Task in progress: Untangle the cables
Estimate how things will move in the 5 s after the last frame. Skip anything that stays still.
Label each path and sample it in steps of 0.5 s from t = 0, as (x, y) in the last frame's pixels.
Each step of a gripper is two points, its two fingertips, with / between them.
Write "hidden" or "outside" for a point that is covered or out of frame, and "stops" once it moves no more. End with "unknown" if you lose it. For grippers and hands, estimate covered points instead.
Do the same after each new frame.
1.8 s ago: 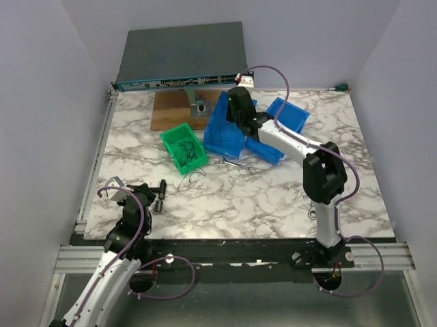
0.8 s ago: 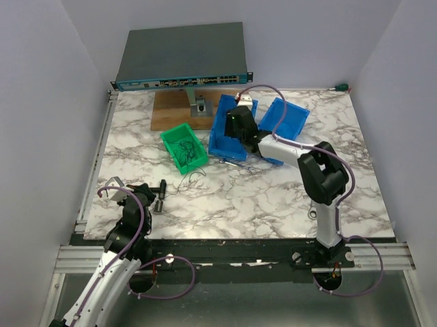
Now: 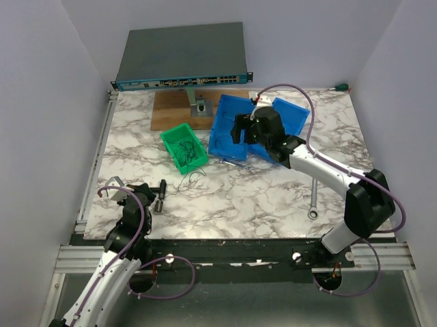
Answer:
long thin black cable: hidden hidden hidden (149, 191) (177, 196) (191, 210) (203, 194) (212, 163) (217, 138) (217, 145) (228, 178)
thin black cable: (188, 161) (188, 161) (188, 161) (188, 161) (188, 161) (188, 161) (189, 160) (190, 156) (190, 153) (193, 155) (199, 164)
robot's left gripper: (144, 184)/(144, 184) (147, 182)/(147, 182) (150, 164)/(151, 164) (157, 150)/(157, 150) (196, 174)/(196, 175) (215, 200)/(215, 200) (216, 198)/(216, 199) (204, 155)/(204, 155) (220, 109)/(220, 109) (223, 116)/(223, 116) (249, 158)/(249, 158)
robot's right gripper: (232, 132)/(251, 130) (226, 153)/(245, 148) (200, 182)/(217, 176) (189, 182)/(203, 172) (194, 184)/(204, 167) (195, 194)/(202, 173) (184, 189)/(186, 182) (201, 154)/(201, 154) (219, 100)/(219, 99) (227, 122)/(227, 122) (244, 180)/(245, 180)

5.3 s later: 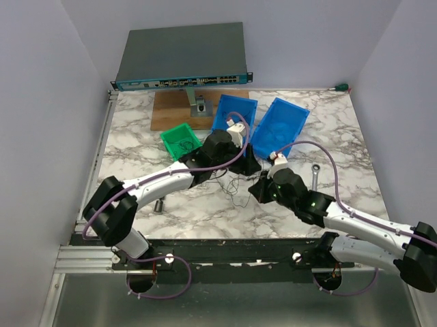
long thin black cable: (236, 187) (232, 193) (242, 201) (246, 203) (249, 202) (263, 192) stops
thin black cable: (199, 165) (199, 168) (198, 169) (198, 169) (199, 170) (206, 178) (208, 181) (207, 181) (208, 181) (209, 181) (201, 172)
robot's left gripper: (250, 163)/(261, 167) (210, 150)/(232, 155) (193, 159)/(214, 159) (195, 160)/(212, 161) (194, 159)/(207, 159) (195, 161)/(210, 160) (204, 172)/(217, 169) (193, 165)/(210, 160) (191, 179)/(206, 171) (203, 177)/(210, 172) (188, 154)/(189, 153)
robot's right gripper: (250, 188)/(251, 188) (250, 192)/(268, 190) (224, 177)/(244, 170) (209, 196)/(224, 189) (213, 197)/(214, 197) (232, 207)/(232, 207) (231, 209)/(232, 209) (232, 209)/(232, 209) (232, 209)/(232, 209) (232, 208)/(232, 208) (238, 213)/(239, 213)

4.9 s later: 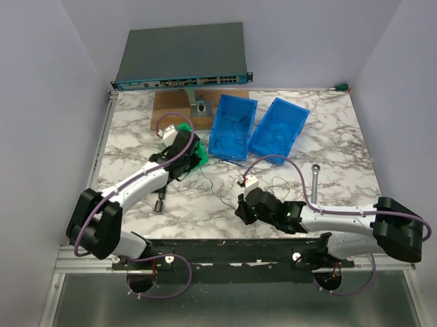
long thin black cable: (265, 193) (264, 193) (266, 196) (258, 196) (258, 195) (257, 195) (259, 198) (261, 202) (261, 201) (259, 200) (254, 199)
thin black cable: (203, 175) (183, 151) stops
robot's left gripper: (195, 159)/(196, 159) (172, 138)/(172, 138) (175, 134)/(175, 134) (176, 124)/(177, 124) (188, 136)/(188, 136) (181, 138)/(189, 133) (177, 136)/(197, 126) (178, 160)/(200, 155) (173, 179)/(194, 178) (180, 176)/(200, 179) (185, 177)/(205, 181)
robot's right gripper: (237, 212)/(237, 212) (250, 214)/(250, 214) (250, 213)/(251, 213) (245, 210)/(245, 210) (243, 210)/(243, 210) (242, 209)/(242, 209) (240, 203)/(247, 202) (241, 185)/(264, 189) (281, 178)/(302, 191) (270, 193)/(293, 200) (264, 198)/(265, 198)

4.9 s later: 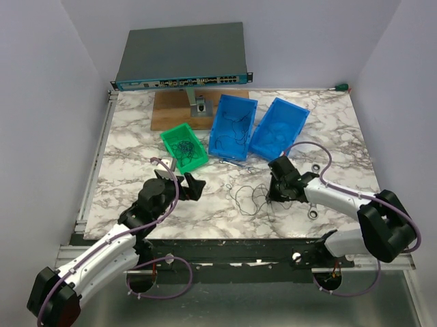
long thin black cable: (257, 200) (241, 198) (232, 201) (228, 204) (225, 202) (233, 175) (254, 134) (255, 117) (237, 126) (233, 131) (233, 134)
robot's left gripper: (184, 177)/(204, 181) (186, 178)/(206, 182) (190, 180)/(209, 185) (196, 192)/(211, 192) (197, 188)/(212, 188) (186, 181)/(203, 181) (186, 182)/(203, 181) (186, 184)/(203, 183) (184, 183)/(201, 184) stops
robot's right gripper: (267, 198)/(269, 198) (241, 187)/(259, 188) (230, 205)/(250, 197) (226, 206)/(246, 196) (237, 196)/(237, 196) (237, 158)/(237, 158) (242, 113)/(243, 113) (247, 112)/(248, 112) (221, 127)/(222, 127) (230, 134)/(231, 134) (218, 125)/(234, 122)

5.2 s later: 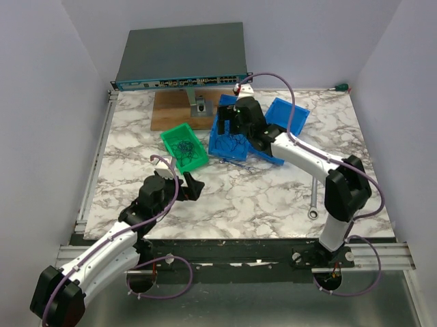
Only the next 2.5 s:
robot's left gripper: (184, 180)/(203, 183) (187, 180)/(205, 186) (186, 177)/(205, 186) (139, 155)/(164, 153) (133, 151)/(156, 150) (134, 146)/(159, 146)
robot's right gripper: (218, 124)/(240, 120) (246, 147)/(269, 144) (272, 170)/(296, 168) (298, 151)/(320, 156) (295, 159)/(316, 161) (296, 151)/(318, 155)

